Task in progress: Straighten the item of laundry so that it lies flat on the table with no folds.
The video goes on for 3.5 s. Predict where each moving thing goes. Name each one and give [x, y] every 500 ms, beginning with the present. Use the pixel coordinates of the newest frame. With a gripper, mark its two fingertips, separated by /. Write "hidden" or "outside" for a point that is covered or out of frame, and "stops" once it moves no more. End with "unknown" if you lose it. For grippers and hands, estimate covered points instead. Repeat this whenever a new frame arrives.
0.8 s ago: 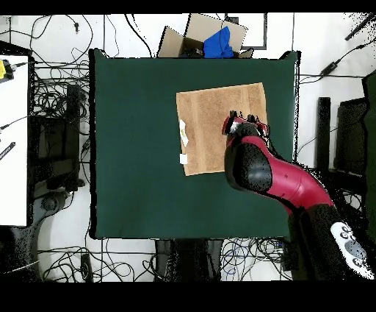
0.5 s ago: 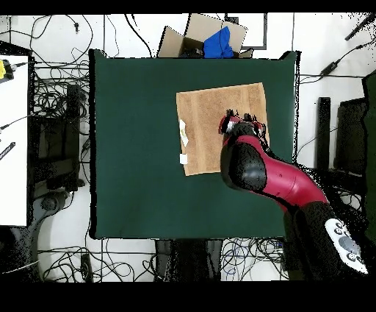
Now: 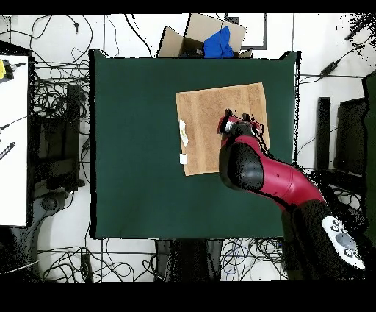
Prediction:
gripper: [233, 110]/[245, 113] [231, 110]/[243, 113] [232, 111]/[245, 114] [236, 108]/[249, 110] [240, 105]/[253, 108] [242, 105]/[255, 108] [244, 102]/[257, 106] [244, 102]/[257, 105]

